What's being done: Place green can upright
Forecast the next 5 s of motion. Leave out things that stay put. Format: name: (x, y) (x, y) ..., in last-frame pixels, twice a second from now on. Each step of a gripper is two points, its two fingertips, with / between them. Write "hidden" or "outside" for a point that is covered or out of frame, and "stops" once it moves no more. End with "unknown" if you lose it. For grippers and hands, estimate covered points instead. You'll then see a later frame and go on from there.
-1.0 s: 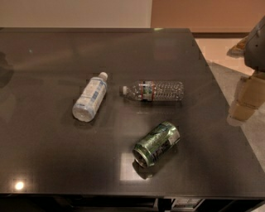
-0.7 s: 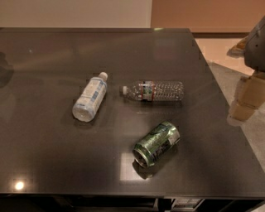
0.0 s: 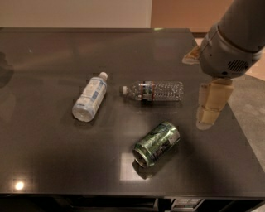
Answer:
green can: (157, 144) (157, 144) (157, 144) (157, 144) (157, 144) (157, 145) (157, 146) (159, 140) (162, 128) (162, 123) (162, 125)
robot gripper: (183, 61)/(203, 127) (155, 71)/(185, 134) (135, 85)/(178, 148) (130, 103)/(179, 163) (127, 116)/(179, 175) (127, 128)/(174, 179) (136, 143)/(159, 169) (138, 135)/(159, 161) (141, 119)/(159, 146) (146, 111)/(156, 137) (150, 109)/(155, 135)

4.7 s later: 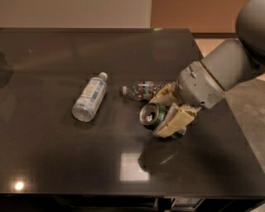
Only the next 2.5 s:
green can: (162, 122) (162, 126) (160, 129) (158, 130) stops
robot gripper: (148, 108)/(155, 134) (151, 109)/(155, 135) (153, 110)/(154, 136) (153, 110)/(153, 136) (150, 106)/(154, 143) (147, 103)/(157, 150)

